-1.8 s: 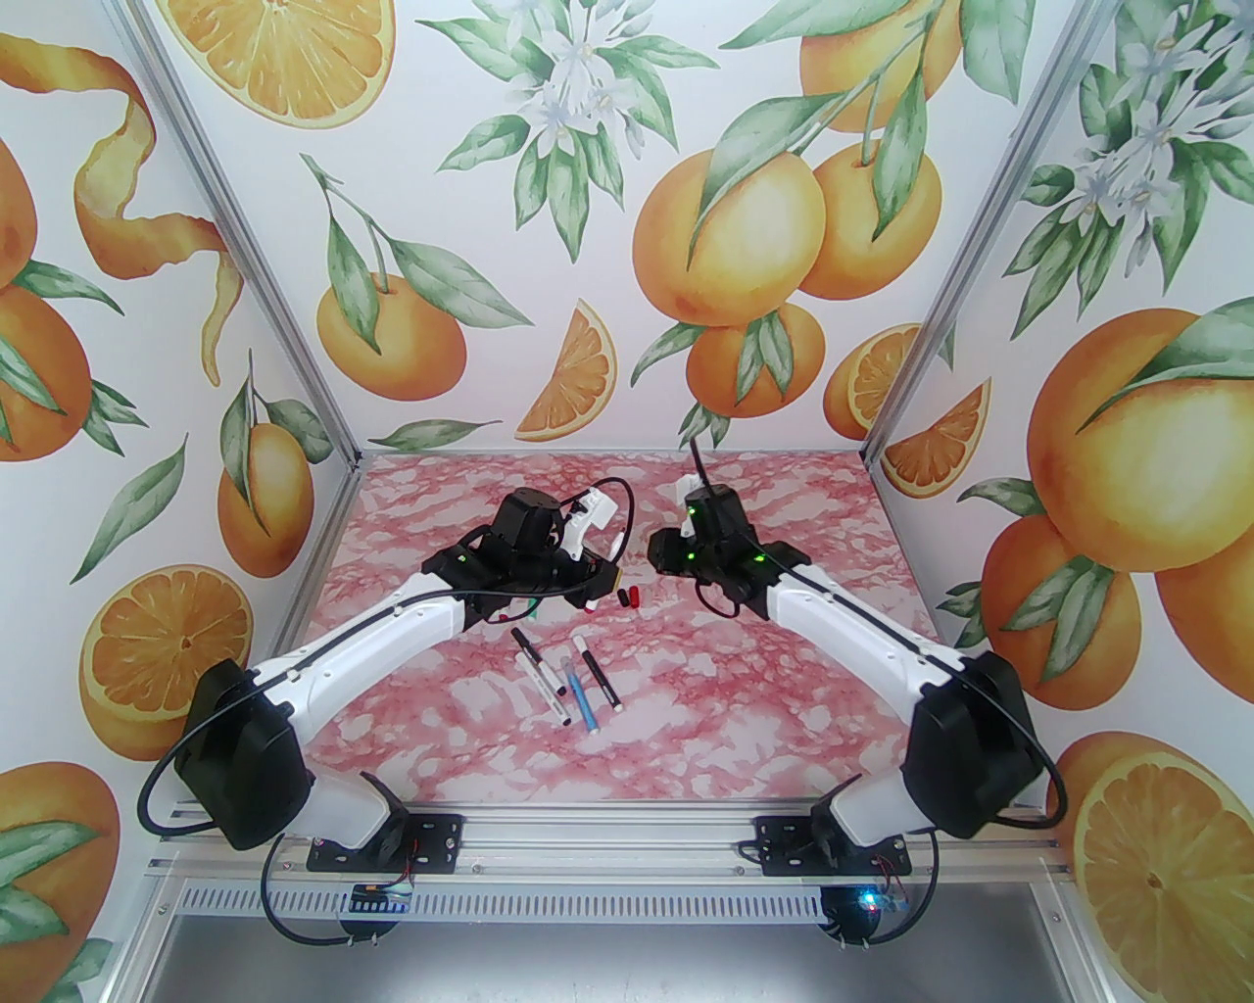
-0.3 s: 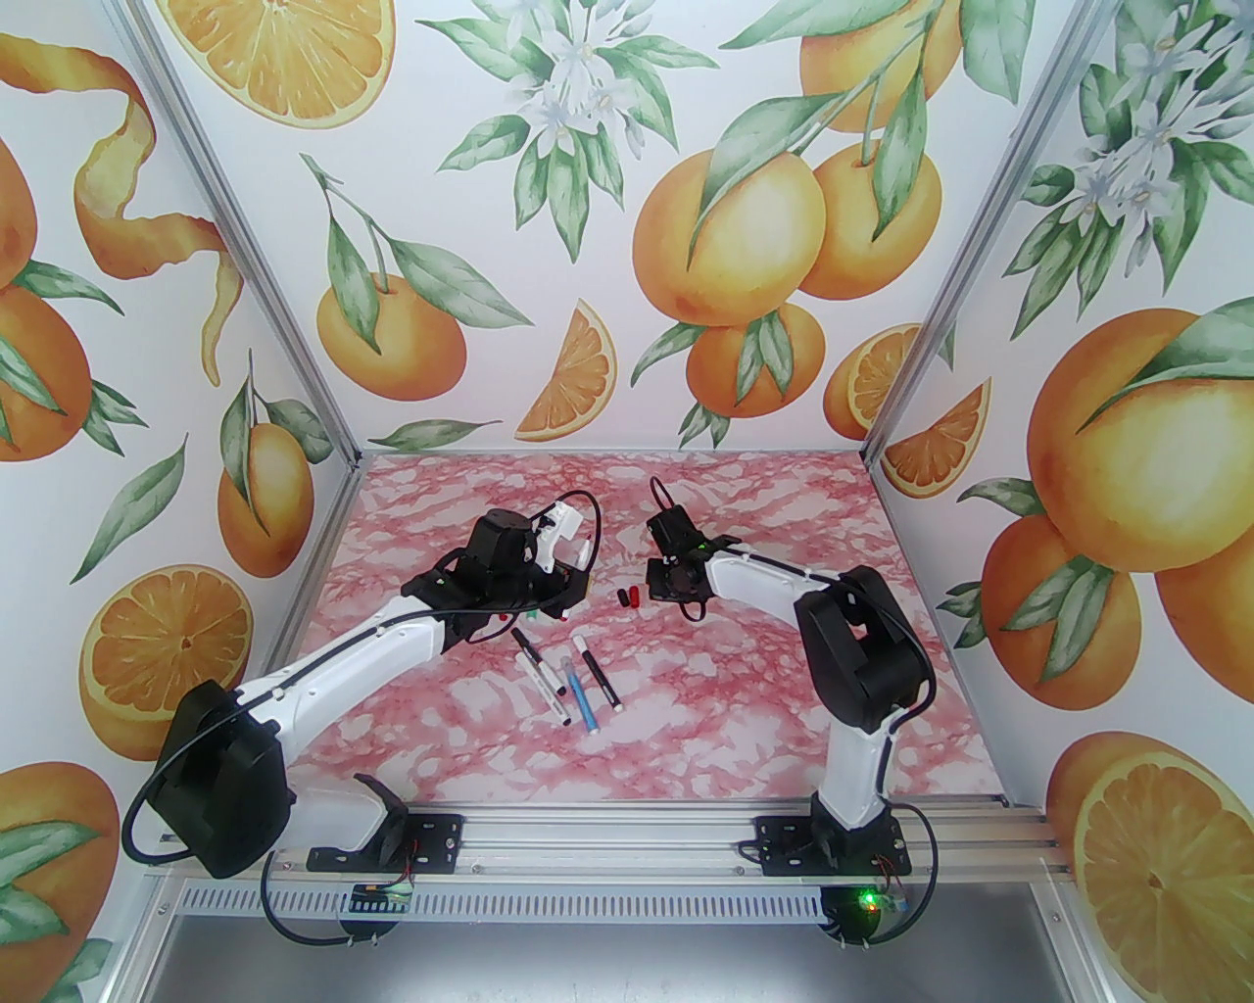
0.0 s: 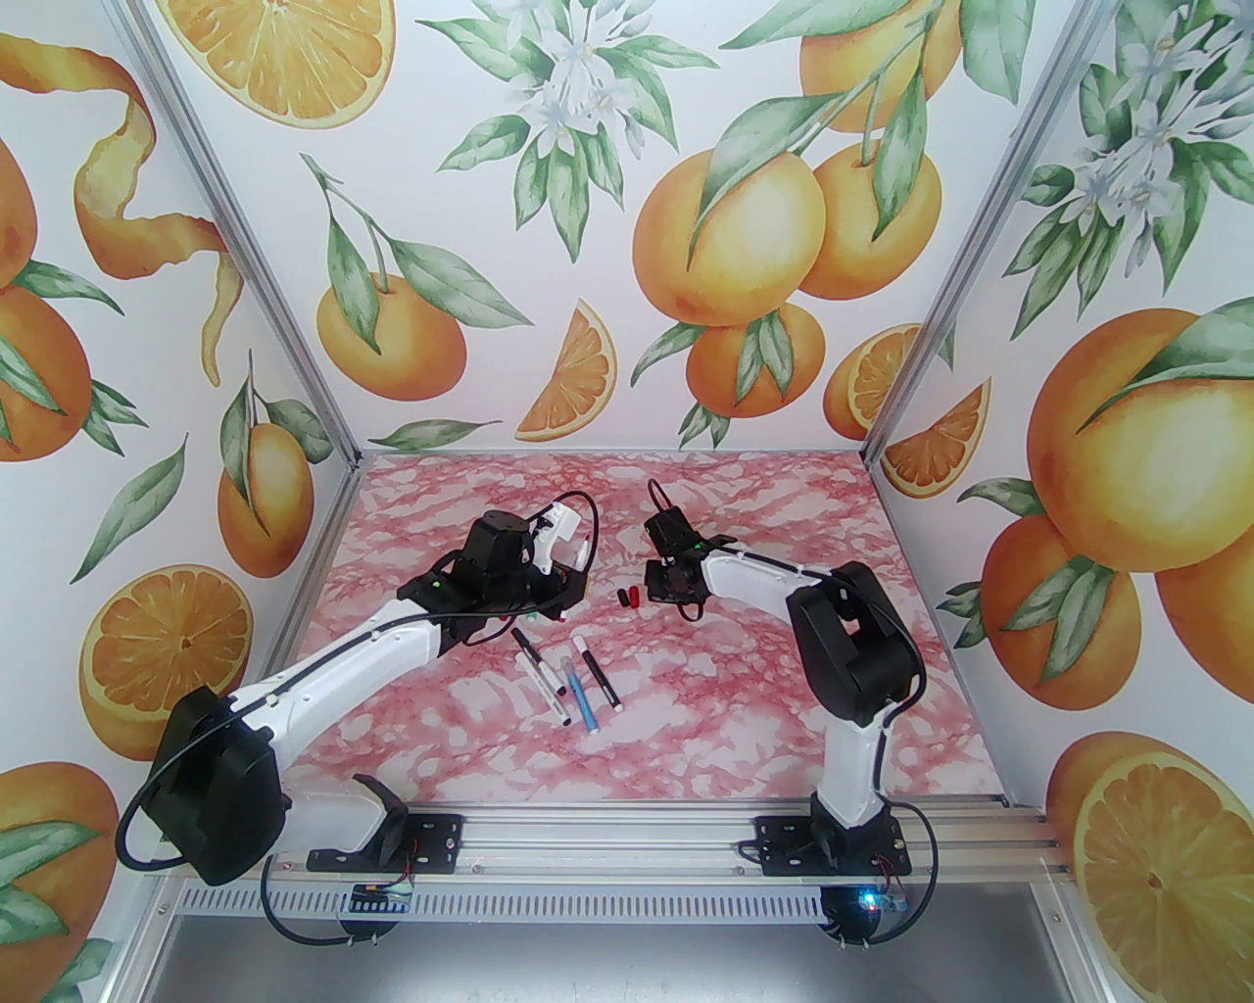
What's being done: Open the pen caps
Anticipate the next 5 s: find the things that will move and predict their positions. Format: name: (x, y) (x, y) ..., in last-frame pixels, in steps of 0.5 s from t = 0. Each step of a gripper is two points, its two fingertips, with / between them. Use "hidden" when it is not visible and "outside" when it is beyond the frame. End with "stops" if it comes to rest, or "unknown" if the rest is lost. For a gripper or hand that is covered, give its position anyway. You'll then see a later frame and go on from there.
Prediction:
white marker with red tip: (572, 588) (570, 590) (570, 590) (569, 581) (558, 584) (548, 587) stops
left gripper: (578, 592)/(578, 582) (576, 592)/(576, 582) (574, 594)/(576, 584) (569, 587)/(576, 582) (556, 586)/(565, 586) (544, 587)/(554, 587) (542, 590)/(554, 590) (536, 593)/(555, 592) (524, 619)/(544, 616) (527, 677)/(549, 670) (527, 688)/(550, 681)
right gripper: (660, 592)/(670, 594) (658, 594)/(670, 596) (654, 596)/(674, 597) (641, 581)/(656, 593) (623, 586)/(631, 602) (623, 596)/(631, 612) (626, 600)/(634, 616) (629, 602)/(637, 617) stops

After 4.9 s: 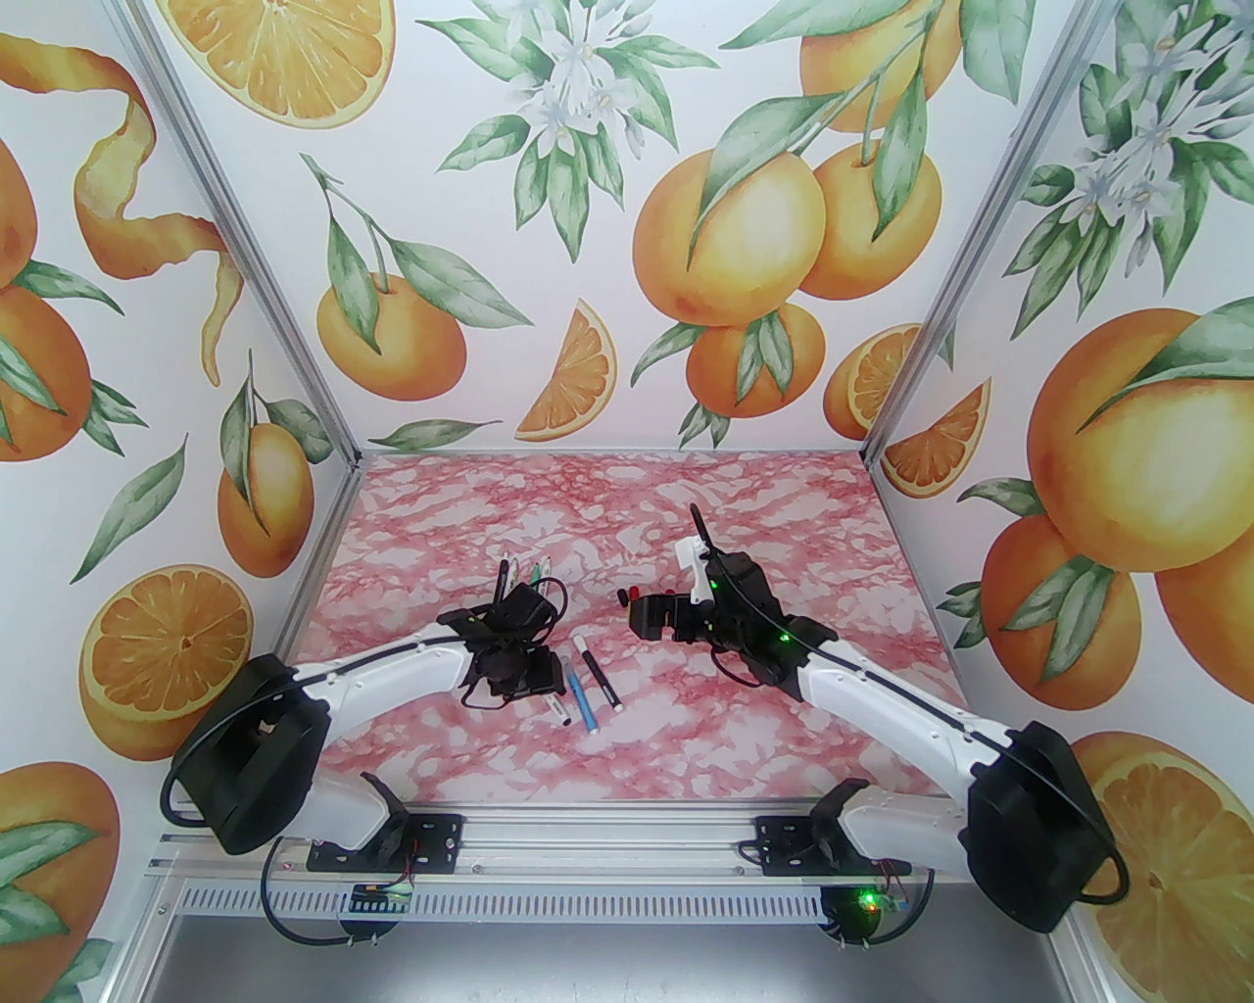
white marker: (543, 688) (529, 692) (516, 696) (502, 699) (537, 629) (592, 600) (611, 605) (617, 609) (621, 615) stops
white pen cap: hidden hidden hidden hidden (543, 594) (599, 564) (611, 574) hidden hidden hidden hidden
left gripper: (529, 688)/(553, 680) (519, 690)/(538, 685) (509, 693)/(523, 691) (498, 695)/(508, 695) (533, 639)/(541, 633) (590, 613)/(594, 605) (609, 617)/(613, 609) (615, 619)/(619, 611) (619, 625)/(623, 617) stops
right gripper: (629, 611)/(637, 627) (627, 612)/(635, 628) (625, 613)/(633, 628) (623, 613)/(631, 629) (615, 578)/(621, 594) (611, 549)/(615, 566) (615, 554)/(619, 572) (611, 566)/(617, 584) stops

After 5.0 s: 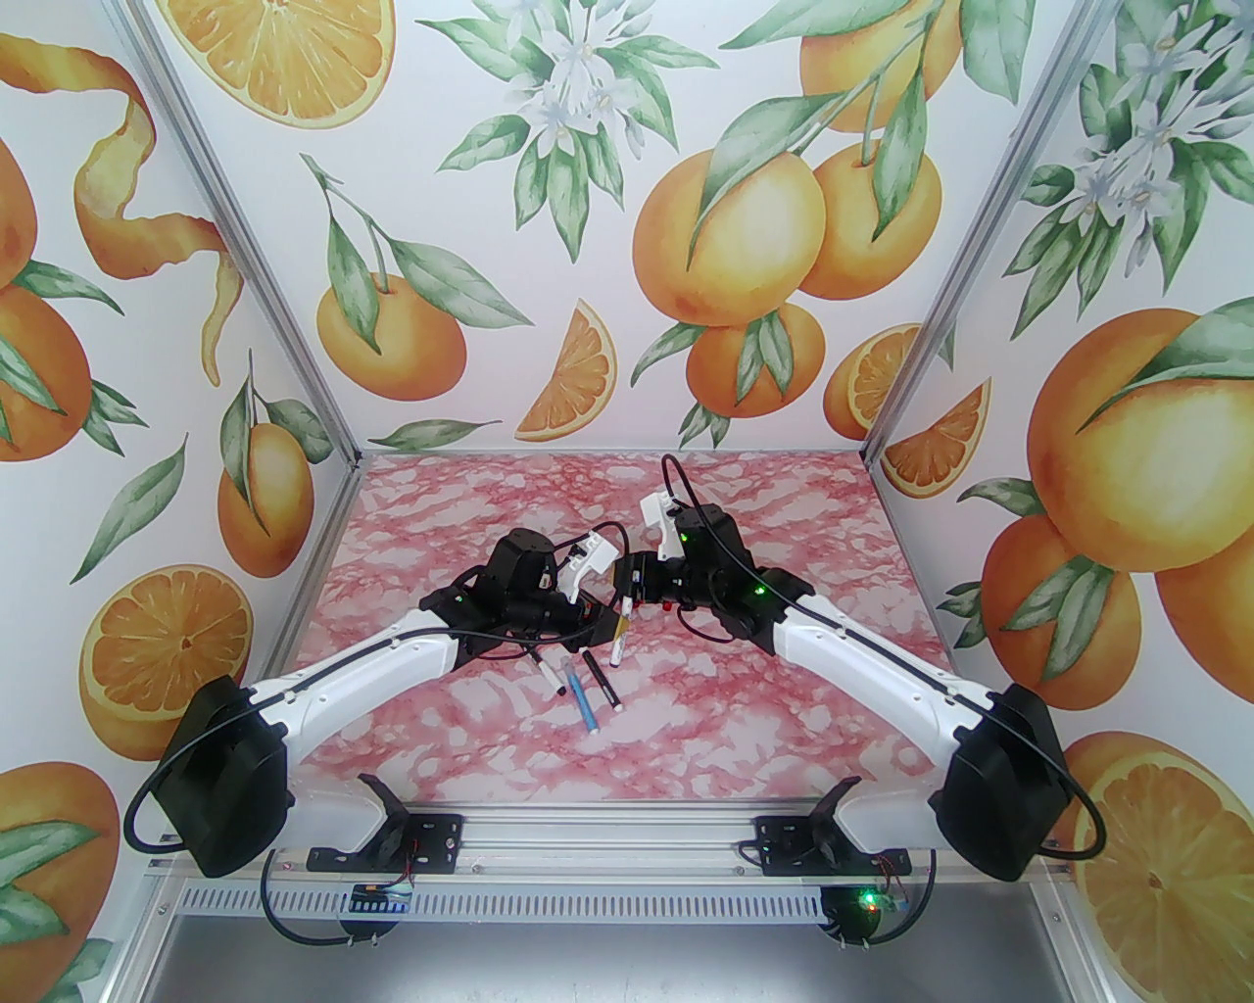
white marker: (625, 617) (626, 616) (629, 613) (637, 611) (652, 613) (654, 611) (652, 607) (649, 617) (639, 605) (635, 611) (629, 615)
left gripper: (621, 629)/(625, 621) (624, 627)/(628, 620) (627, 625)/(631, 617) (635, 625)/(639, 617) (649, 627)/(652, 617) (651, 625)/(656, 615) (651, 621)/(656, 611) (654, 633)/(658, 623) (647, 617)/(651, 607) (643, 621)/(647, 611) (639, 627)/(643, 617)
right gripper: (615, 570)/(619, 582) (615, 570)/(619, 580) (617, 568)/(621, 578) (631, 564)/(635, 574) (652, 566)/(656, 576) (654, 566)/(658, 576) (649, 560)/(652, 570) (647, 549)/(651, 558) (633, 554)/(637, 564) stops

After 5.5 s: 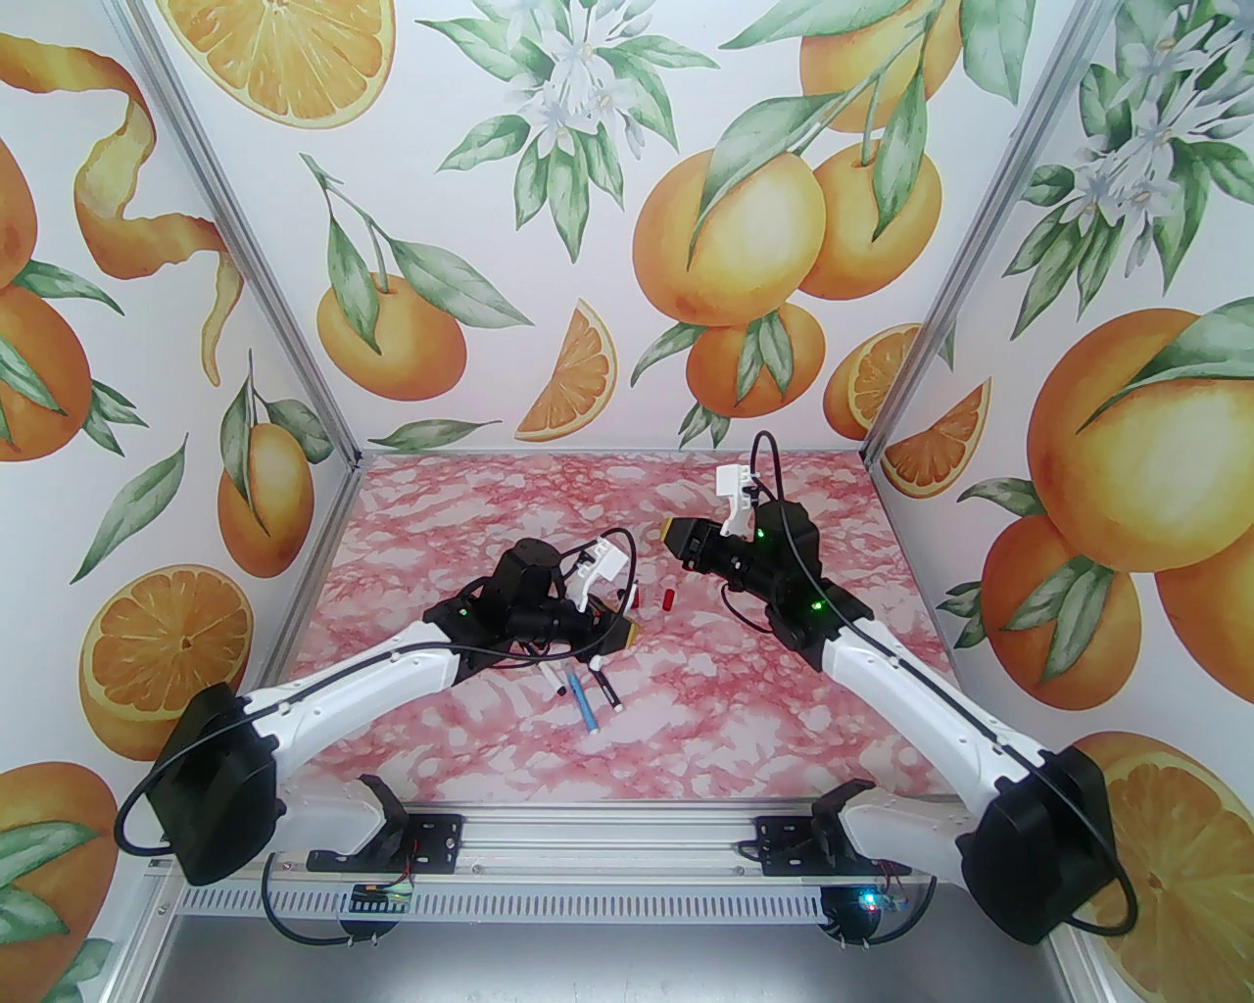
white marker: (615, 625) (599, 609) (591, 613) (591, 617) (598, 618) (603, 613) (596, 602) (578, 585) (566, 586) stops
left gripper: (625, 639)/(629, 629) (607, 621)/(611, 611) (599, 625)/(603, 615) (599, 628)/(603, 619) (606, 628)/(611, 618) (610, 618)/(616, 609) (596, 604)/(605, 599) (575, 587)/(584, 586) (564, 587)/(574, 587) (558, 588)/(576, 588) (548, 598)/(568, 599)
right gripper: (662, 529)/(664, 539) (677, 562)/(683, 569) (682, 594)/(691, 597) (680, 597)/(694, 599) (676, 591)/(694, 598) (673, 583)/(685, 597) (669, 591)/(677, 608) (655, 618)/(663, 633) stops

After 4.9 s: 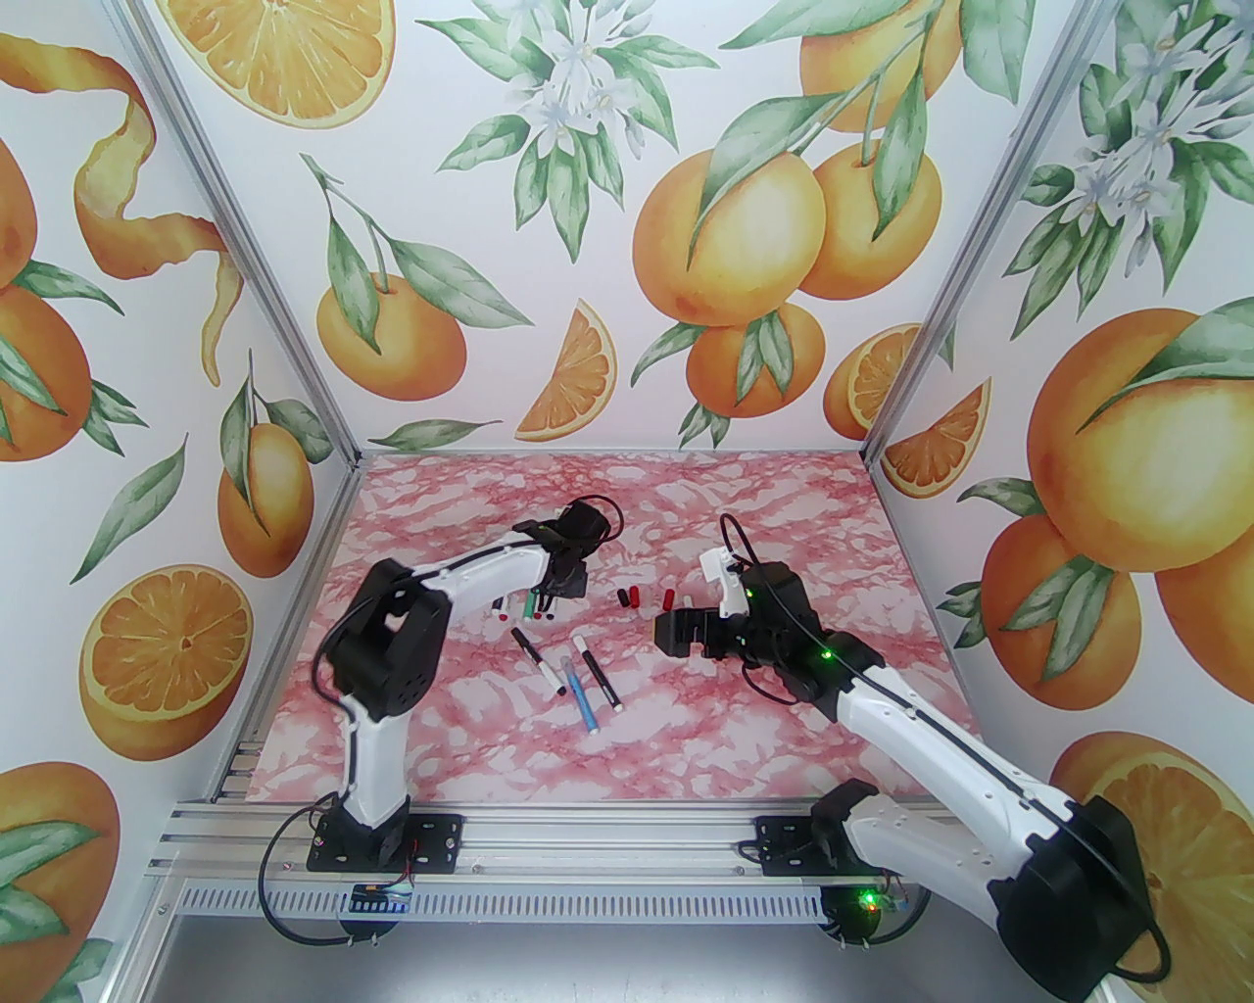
white marker with black end: (539, 660) (539, 660) (539, 660) (533, 664) (541, 648) (590, 627) (608, 624) (621, 625) stops
black pen cap: (521, 639) hidden hidden hidden (547, 615) (599, 592) (618, 590) (631, 591) (633, 594) (633, 594) hidden
left gripper: (553, 588)/(572, 590) (531, 641)/(553, 639) (529, 660)/(551, 656) (529, 660)/(539, 660) (537, 650)/(547, 646) (588, 633)/(594, 625) (606, 630)/(611, 622) (619, 630)/(623, 622) (622, 632)/(627, 624) stops
right gripper: (654, 625)/(662, 641) (654, 625)/(662, 641) (654, 625)/(662, 641) (652, 627)/(660, 643) (647, 601)/(652, 619) (635, 572)/(639, 590) (620, 568)/(625, 586) (611, 569)/(616, 586) stops

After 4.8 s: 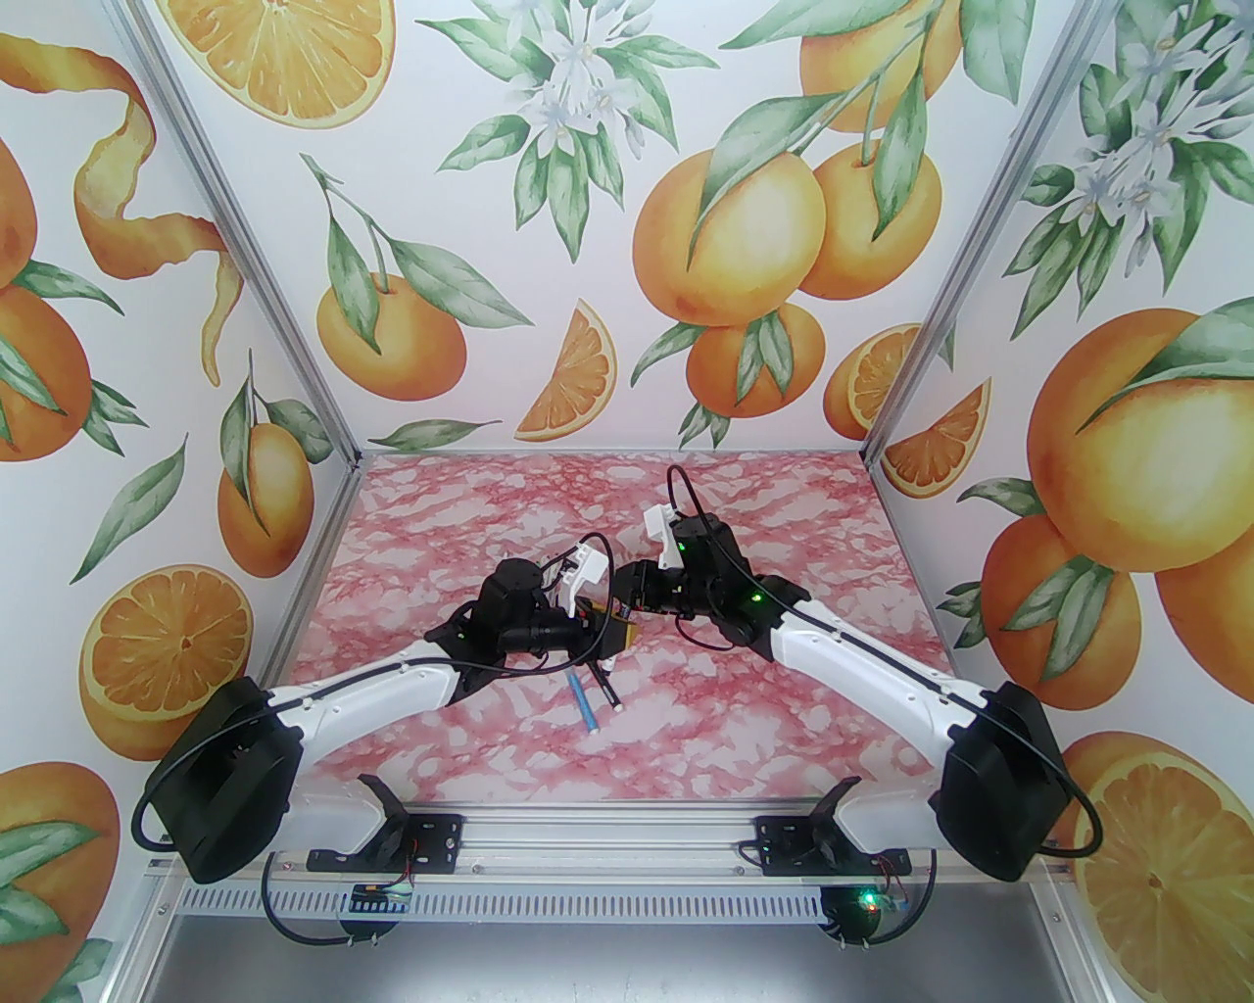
white marker with black end: (623, 631) (621, 632) (620, 634) (612, 635) (598, 631) (579, 626) (569, 628) (570, 629) (571, 631) (572, 635) (582, 631)
left gripper: (627, 639)/(631, 631) (628, 642)/(632, 633) (629, 645)/(633, 636) (628, 646)/(633, 637) (616, 642)/(622, 632) (593, 634)/(598, 624) stops
right gripper: (613, 578)/(617, 588) (613, 577)/(617, 587) (613, 576)/(617, 586) (631, 551)/(634, 561) (654, 543)/(658, 553) (686, 575)/(691, 583) (700, 593)/(707, 598) (700, 599)/(709, 601) (698, 599)/(711, 601) (696, 599)/(713, 601) (694, 590)/(713, 596)

